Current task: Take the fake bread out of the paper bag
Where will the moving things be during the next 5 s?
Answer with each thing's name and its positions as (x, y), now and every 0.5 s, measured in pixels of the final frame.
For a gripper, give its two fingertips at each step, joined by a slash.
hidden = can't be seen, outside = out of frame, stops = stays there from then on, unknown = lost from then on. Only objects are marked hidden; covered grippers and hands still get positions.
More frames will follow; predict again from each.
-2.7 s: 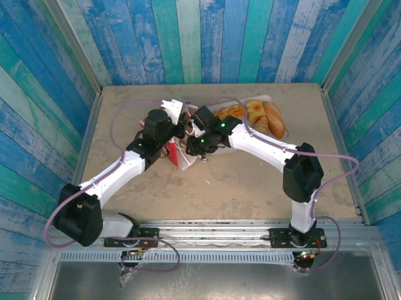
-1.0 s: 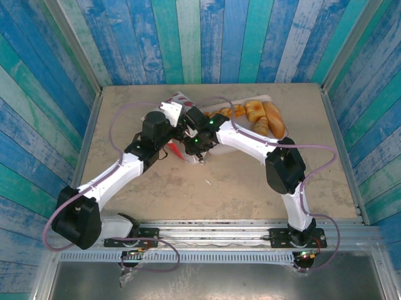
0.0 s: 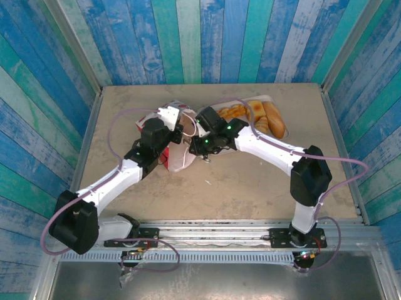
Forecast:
red and white paper bag: (170, 133) (167, 132) (164, 131) (161, 130) (160, 130) (161, 130) (161, 130) (161, 130) (161, 130) (163, 130) (166, 130)
white-tipped tongs: (191, 146) (198, 147) (204, 148) (217, 147) (240, 144) (253, 145) (258, 139) (259, 135) (259, 132) (252, 132) (231, 141)
ring-shaped bread: hidden hidden hidden (195, 129) (220, 123) (234, 131) (239, 128) (241, 125) stops
robot's left gripper: (179, 118)/(179, 118) (175, 117)/(175, 117) (173, 116)/(174, 116) (172, 116)/(173, 116) (171, 114)/(172, 114) (173, 115)/(173, 115) (174, 115)/(174, 115) (173, 115)/(174, 115) (173, 115)/(174, 115) (176, 116)/(176, 116) (177, 116)/(177, 116)
robot's right gripper: (190, 151)/(196, 150) (197, 151)/(202, 150) (203, 153)/(208, 152) (212, 153)/(217, 152) (240, 152)/(245, 153) (253, 149)/(258, 152) (256, 142)/(260, 145) (258, 138)/(263, 142) (258, 136)/(264, 140) (257, 131)/(262, 135) (229, 151)/(234, 152)

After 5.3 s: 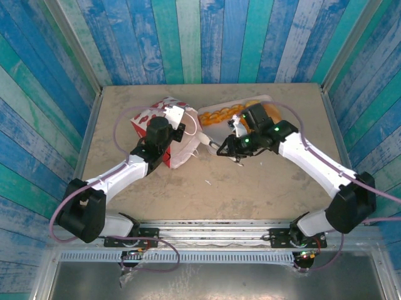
red and white paper bag: (167, 130) (168, 130) (168, 130) (167, 128) (166, 126) (166, 125) (165, 127) (165, 129) (164, 129) (160, 128) (158, 128)
white-tipped tongs: (219, 148) (206, 146) (192, 144) (182, 141) (178, 136) (176, 135) (185, 141) (191, 144) (200, 147) (214, 150) (236, 154)
small orange croissant: hidden hidden hidden hidden hidden hidden hidden hidden hidden (194, 128) (221, 129)
robot's left gripper: (179, 116)/(180, 116) (181, 116)/(181, 116) (181, 115)/(181, 115) (181, 115)/(182, 115) (183, 116)/(183, 116) (183, 117)/(183, 117) (180, 116)/(180, 116) (177, 115)/(177, 115) (176, 112)/(176, 112) (173, 113)/(173, 113) (170, 114)/(170, 114)
robot's right gripper: (218, 154)/(223, 154) (194, 151)/(199, 152) (187, 147)/(195, 149) (184, 144)/(191, 147) (182, 141)/(190, 145) (182, 141)/(186, 144) (184, 144)/(188, 145) (191, 146)/(195, 147) (197, 151)/(202, 151) (212, 157)/(217, 157) (236, 160)/(241, 161)

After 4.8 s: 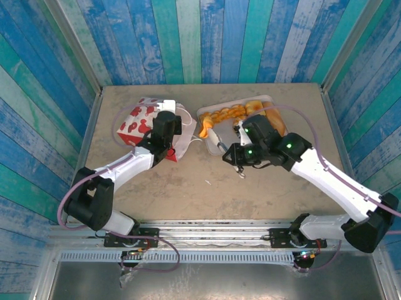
white-tipped tongs: (225, 152) (253, 157) (253, 156) (253, 156) (246, 152) (238, 150) (233, 149) (238, 149) (240, 148) (227, 144) (201, 144)
small orange croissant: (206, 127) (244, 133) (245, 137) (244, 140) (237, 139) (241, 139) hidden (239, 139) hidden hidden hidden
robot's right gripper: (224, 158)/(229, 158) (249, 161)/(255, 163) (249, 162)/(254, 164) (249, 159)/(256, 163) (244, 156)/(252, 160) (233, 153)/(238, 154) (227, 155)/(232, 156) (234, 153)/(239, 154) (237, 153)/(242, 154) (227, 143)/(231, 145) (194, 149)/(198, 150)

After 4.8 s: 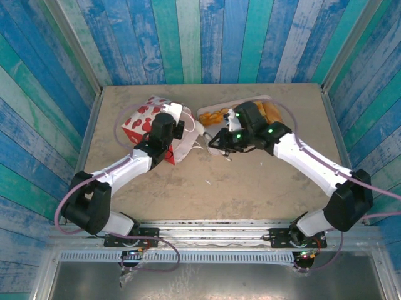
red and white paper bag: (162, 128) (165, 130) (169, 129) (173, 128) (176, 127) (179, 126) (180, 126) (179, 128) (176, 128) (172, 126) (171, 123)
white-tipped tongs: (212, 141) (185, 148) (185, 147) (185, 145) (188, 143) (190, 142) (189, 143) (185, 146) (182, 145) (177, 139) (175, 135)
robot's left gripper: (176, 116)/(176, 116) (178, 114)/(178, 114) (181, 115)/(181, 115) (181, 115)/(182, 115) (182, 116)/(182, 116) (182, 115)/(182, 115) (183, 113)/(183, 113) (184, 109)/(184, 109) (186, 113)/(186, 113) (186, 116)/(186, 116) (188, 118)/(188, 118)
robot's right gripper: (210, 145)/(214, 146) (183, 151)/(188, 152) (184, 147)/(191, 148) (183, 146)/(190, 147) (188, 147)/(196, 147) (190, 145)/(199, 145) (187, 149)/(196, 150) (185, 150)/(193, 151) (182, 152)/(190, 152) (174, 146)/(181, 148) (170, 143)/(177, 146)

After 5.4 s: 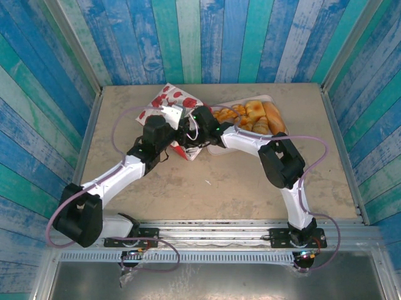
red and white paper bag: (172, 121) (176, 121) (179, 121) (178, 116) (178, 114) (179, 114) (179, 113) (182, 126) (177, 128) (173, 126) (170, 124)
white-tipped tongs: (176, 134) (181, 132) (187, 133) (187, 129) (188, 126) (187, 126) (182, 127) (189, 136) (189, 136) (196, 139) (200, 141)
golden bread roll: hidden hidden hidden hidden hidden hidden hidden (186, 108) (177, 110) (181, 112) (183, 114)
robot's left gripper: (188, 119)/(188, 119) (186, 117)/(186, 117) (183, 114)/(183, 114) (189, 114)/(189, 114) (188, 111)/(188, 111) (188, 112)/(188, 112) (186, 111)/(187, 111) (179, 111)/(179, 111) (177, 113)/(177, 113) (173, 112)/(174, 112) (166, 110)/(166, 110)
robot's right gripper: (174, 142)/(178, 143) (179, 140)/(183, 140) (188, 140)/(193, 140) (185, 134)/(189, 133) (185, 130)/(189, 127) (184, 132)/(188, 130) (179, 132)/(183, 131) (187, 138)/(191, 138) (187, 138)/(191, 138) (191, 140)/(195, 140) (204, 147)/(208, 147)

